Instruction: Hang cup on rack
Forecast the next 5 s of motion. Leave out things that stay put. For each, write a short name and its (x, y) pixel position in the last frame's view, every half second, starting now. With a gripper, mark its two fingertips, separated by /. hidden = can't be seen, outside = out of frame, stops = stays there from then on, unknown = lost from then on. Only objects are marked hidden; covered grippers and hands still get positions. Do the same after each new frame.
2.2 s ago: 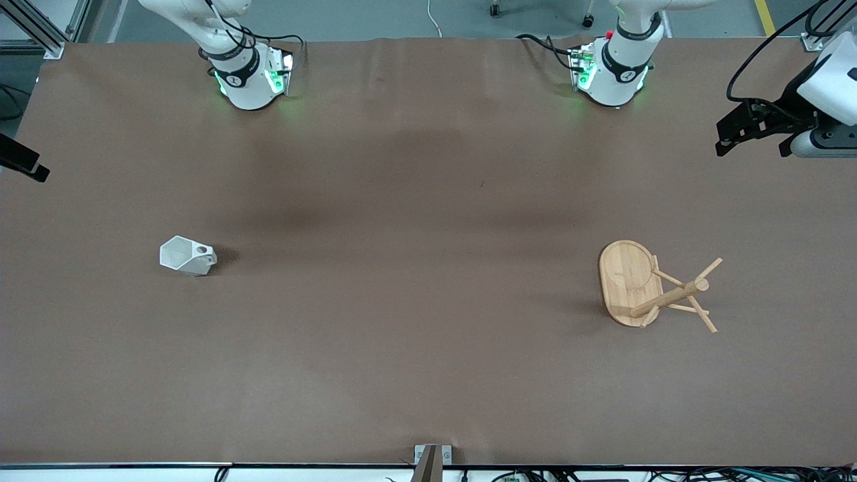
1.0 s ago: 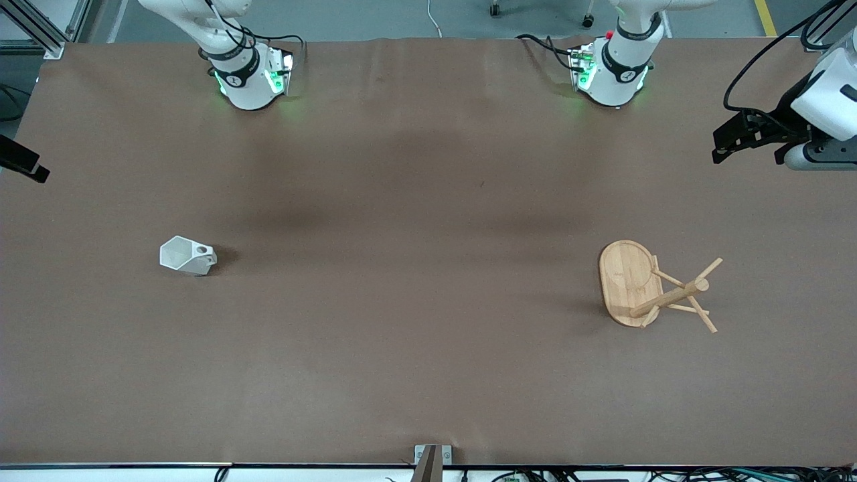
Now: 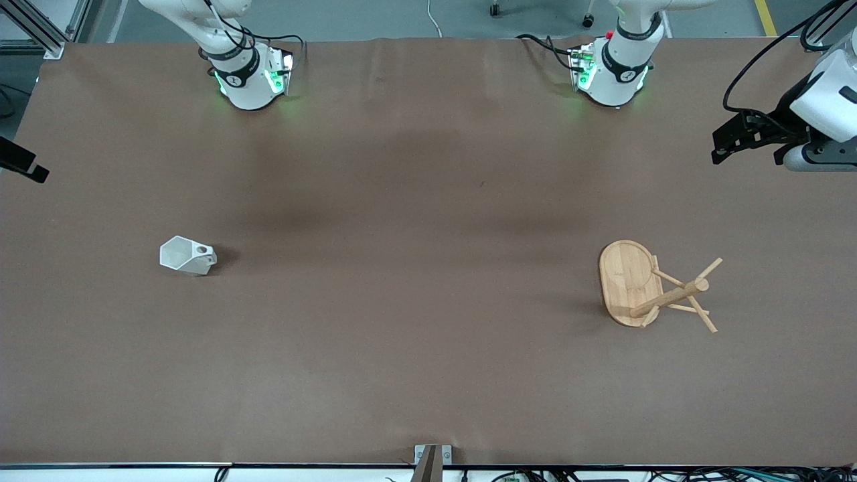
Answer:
white faceted cup: (188, 256) (188, 256) (188, 256) (188, 256) (188, 256) (188, 256) (188, 256) (186, 258) (185, 261) (204, 261) (280, 236)
robot's left gripper: (716, 159)/(774, 160) (716, 159)/(773, 160) (715, 159)/(773, 160) (718, 160)/(776, 161) (719, 167)/(778, 168) (719, 167)/(777, 168) (719, 167)/(778, 168) (720, 168)/(778, 168) (720, 168)/(778, 168) (719, 168)/(777, 168) (607, 136)/(659, 154)
robot's right gripper: outside/(43, 174) outside/(38, 174) outside/(38, 174) outside/(37, 174) outside/(40, 175) (80, 228)/(122, 235) (138, 251)/(172, 257) (150, 254)/(174, 258) (167, 258)/(168, 258) (168, 265)/(170, 265) (262, 241)/(263, 241)

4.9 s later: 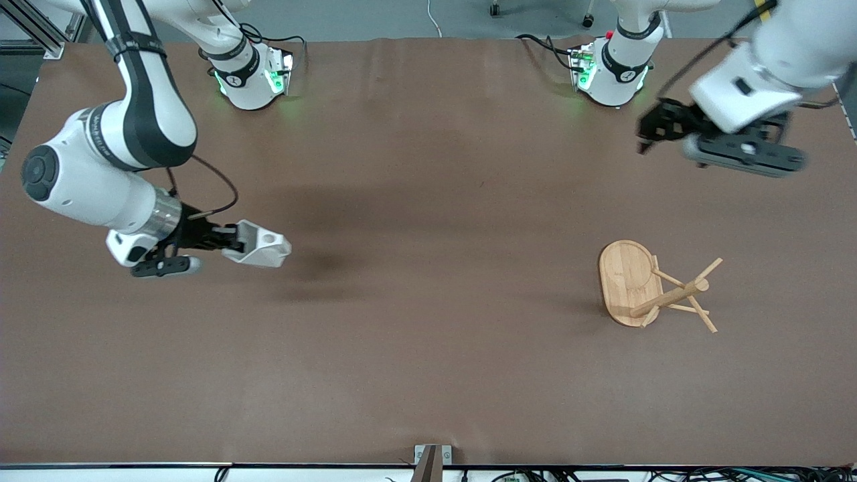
white faceted cup: (257, 245) (358, 204) (399, 174) (403, 162) (406, 152) (407, 149) (406, 151) (406, 154) (442, 179) (512, 209) (569, 230)
robot's left gripper: (644, 149)/(699, 162) (479, 103)/(524, 137) (426, 114)/(455, 157) (421, 117)/(444, 160) (418, 119)/(435, 163) (414, 129)/(429, 170) (413, 132)/(425, 166) (415, 137)/(427, 170) (442, 161)/(458, 194) (514, 175)/(545, 202) (562, 203)/(596, 222)
robot's right gripper: (237, 247)/(238, 247) (347, 208)/(348, 208) (391, 180)/(392, 179) (402, 168)/(403, 167) (405, 158)/(406, 157) (404, 154)/(404, 153) (402, 154)/(403, 152) (348, 175)/(366, 160) (205, 212)/(241, 211) (73, 185)/(119, 193) outside/(33, 147)

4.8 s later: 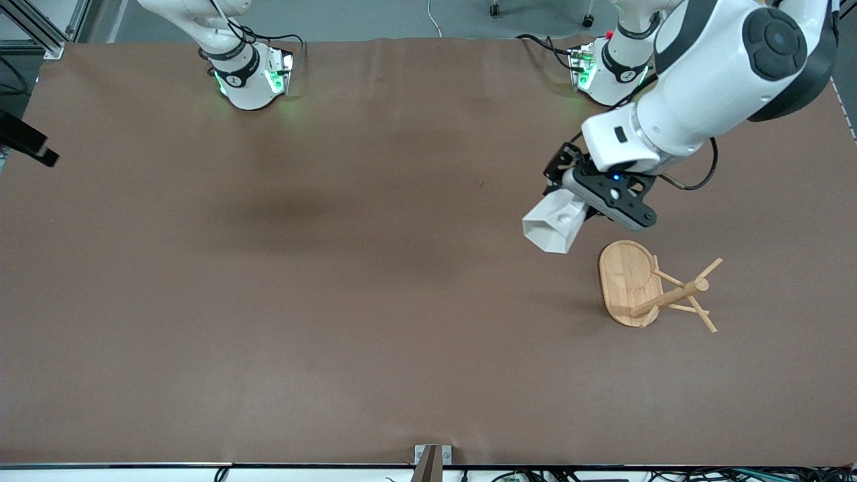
white faceted cup: (554, 222) (587, 241) (600, 247) (616, 261) (628, 273) (633, 279) (640, 285) (648, 291) (656, 298) (650, 288) (655, 293)
robot's left gripper: (548, 193)/(582, 215) (578, 215)/(611, 230) (597, 222)/(628, 234) (601, 238)/(630, 251) (620, 253)/(650, 267) (618, 257)/(647, 270) (623, 261)/(652, 273) (624, 261)/(655, 274) (625, 260)/(663, 276) (634, 250)/(678, 262) (689, 204)/(740, 211)
robot's right gripper: (0, 148)/(53, 159) outside/(34, 154) outside/(40, 160) stops

